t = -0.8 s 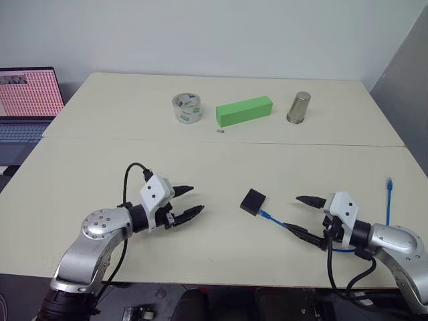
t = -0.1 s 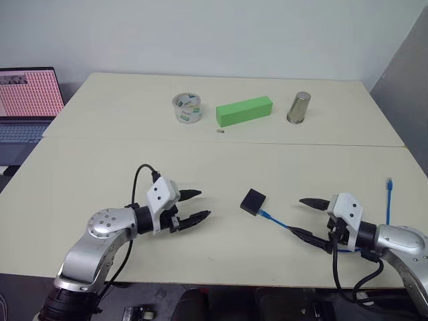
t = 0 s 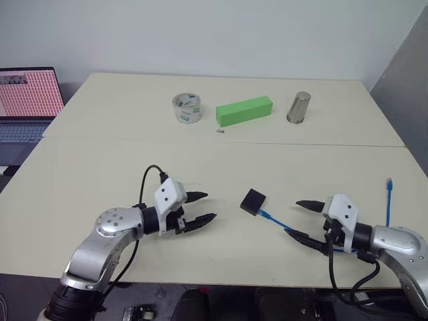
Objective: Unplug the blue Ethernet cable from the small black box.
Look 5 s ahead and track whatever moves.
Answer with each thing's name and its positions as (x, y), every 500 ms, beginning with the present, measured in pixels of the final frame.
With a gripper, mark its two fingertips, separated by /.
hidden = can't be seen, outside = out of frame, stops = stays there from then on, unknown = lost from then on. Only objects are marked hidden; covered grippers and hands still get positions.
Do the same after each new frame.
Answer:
small black box: (253, 202) (252, 202) (251, 202) (243, 195) (233, 191) (232, 194) (234, 205) (236, 207) (231, 207) (226, 207) (215, 187)
blue Ethernet cable: (334, 225) (334, 224) (335, 223) (332, 214) (327, 205) (327, 206) (326, 208) (326, 210) (328, 210) (331, 210) (337, 203)
left gripper: (208, 195)/(217, 215) (214, 197)/(223, 217) (221, 199)/(229, 220) (228, 192)/(233, 206) (236, 187)/(239, 196) (236, 191)/(238, 199) (238, 201)/(237, 211) (239, 202)/(239, 212) (235, 203)/(234, 213) (231, 203)/(229, 214) (219, 183)/(220, 193)
right gripper: (296, 203)/(284, 229) (280, 206)/(273, 221) (263, 209)/(261, 213) (257, 198)/(257, 203) (248, 189)/(250, 195) (248, 192)/(249, 200) (253, 200)/(252, 217) (247, 205)/(245, 221) (254, 204)/(252, 216) (260, 203)/(259, 210) (269, 179)/(264, 188)

